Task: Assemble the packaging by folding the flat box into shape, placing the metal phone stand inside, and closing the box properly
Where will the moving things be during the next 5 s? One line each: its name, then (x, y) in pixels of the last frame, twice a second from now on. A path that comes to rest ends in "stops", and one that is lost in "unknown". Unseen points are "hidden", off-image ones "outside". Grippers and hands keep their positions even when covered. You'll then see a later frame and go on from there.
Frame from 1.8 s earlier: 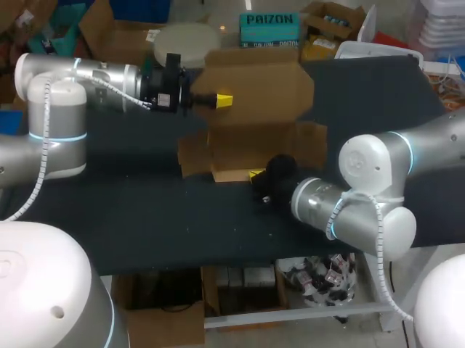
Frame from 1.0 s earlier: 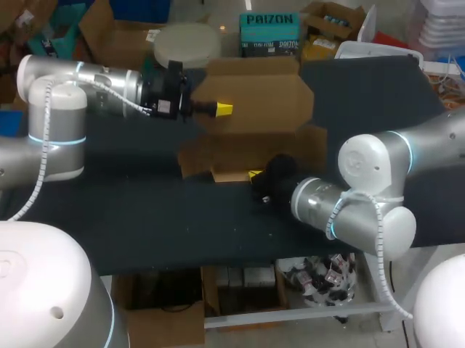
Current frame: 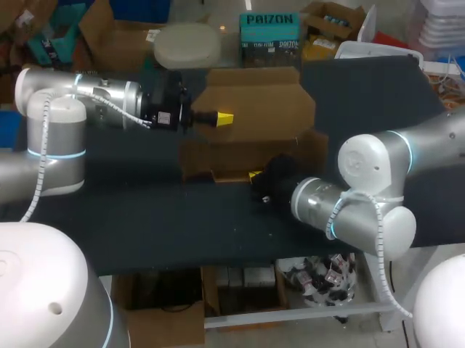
robot's right gripper: (256, 176) (256, 176) (256, 176) (256, 176) (256, 176) (256, 176) (256, 176) (255, 176) (259, 178) (276, 188) (293, 199)

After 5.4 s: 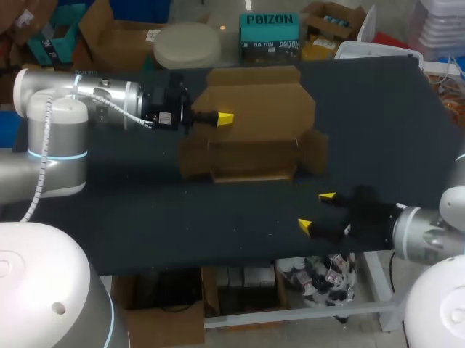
robot's right gripper: (316, 210) (345, 216) (368, 207) (367, 208) (359, 188) (338, 169) (327, 160) (323, 159) (320, 162) (315, 165) (306, 169)

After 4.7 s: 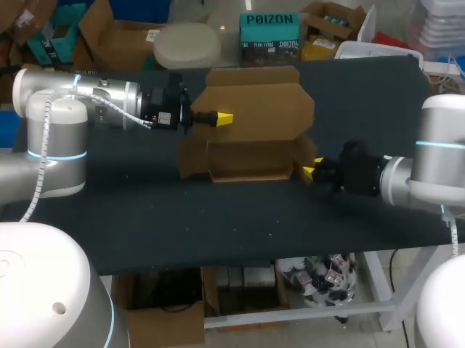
robot's right gripper: (312, 166) (302, 170) (293, 172) (296, 177) (311, 183) (325, 183) (338, 181) (357, 187) (367, 189) stops

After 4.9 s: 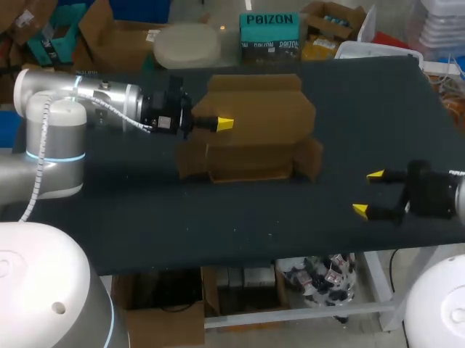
robot's right gripper: (367, 192) (366, 191) (354, 180) (330, 173) (319, 171) (308, 171) (300, 173) (293, 174) (292, 176) (302, 180) (321, 185)

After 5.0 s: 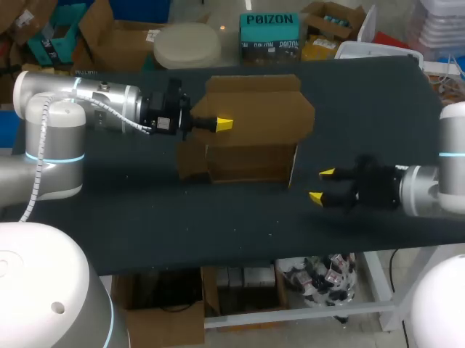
robot's right gripper: (321, 185) (335, 180) (323, 174) (316, 167) (310, 165) (301, 163) (297, 161) (295, 163) (293, 163) (292, 163) (292, 159)

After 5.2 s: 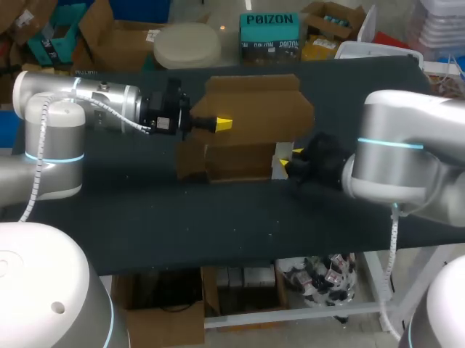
folding cardboard box: (246, 128) (246, 126) (246, 125) (246, 125) (246, 124) (246, 124) (246, 124) (250, 123) (258, 120) (275, 154) (289, 152)
robot's left gripper: (225, 122) (225, 122) (225, 122) (225, 122) (225, 122) (225, 122) (225, 123) (223, 112) (217, 111) (199, 113) (191, 114)
robot's right gripper: (292, 158) (291, 155) (289, 152) (288, 150) (287, 148) (288, 149) (289, 150) (296, 151) (303, 147) (309, 147) (313, 147)

